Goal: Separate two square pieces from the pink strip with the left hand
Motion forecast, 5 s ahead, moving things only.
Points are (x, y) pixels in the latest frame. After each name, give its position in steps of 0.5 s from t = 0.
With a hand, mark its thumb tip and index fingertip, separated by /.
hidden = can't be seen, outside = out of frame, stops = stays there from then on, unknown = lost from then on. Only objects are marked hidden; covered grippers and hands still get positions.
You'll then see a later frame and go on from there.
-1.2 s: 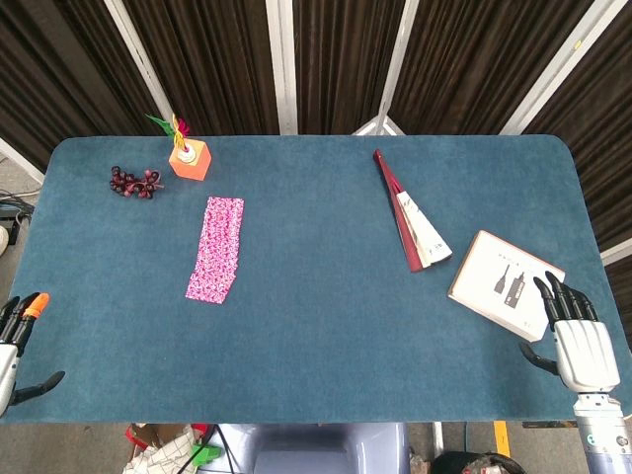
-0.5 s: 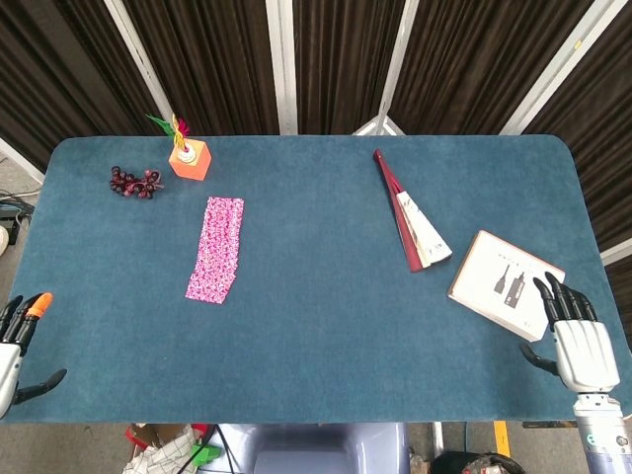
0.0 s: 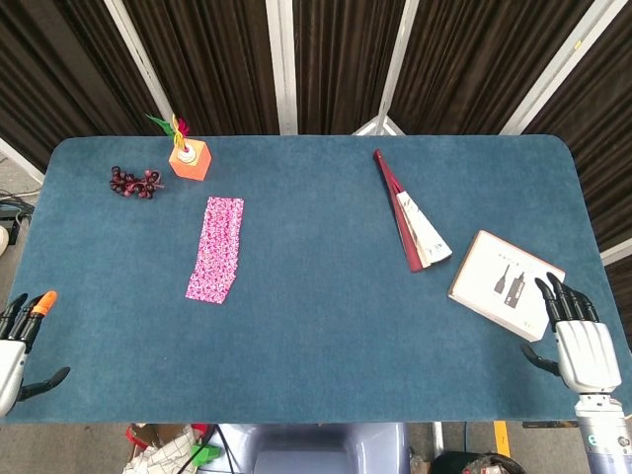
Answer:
pink patterned card: (206, 287) (206, 287) (206, 287) (206, 287) (206, 287) (206, 288) (204, 291) (201, 304) (196, 321) (194, 328) (194, 328)
left robot hand: (68, 369)/(53, 293) (67, 356)/(52, 285) (105, 326)/(123, 280) (154, 314)/(173, 279) (184, 312)/(201, 283) (188, 316)/(203, 289) (186, 321)/(201, 293) (182, 335)/(197, 306) (176, 354)/(193, 323) (175, 339)/(193, 303) (182, 315)/(199, 280)

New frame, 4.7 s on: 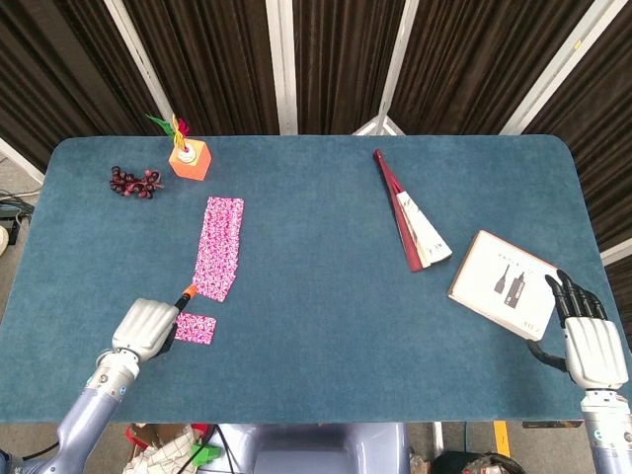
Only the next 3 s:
pink patterned card: (210, 283) (210, 283) (210, 283) (206, 281) (182, 280) (155, 282) (149, 283)
left robot hand: (176, 325)/(195, 286) (187, 309)/(202, 276) (199, 314)/(214, 284) (195, 316)/(210, 283) (170, 316)/(186, 283) (146, 318)/(160, 284) (139, 316)/(152, 284)

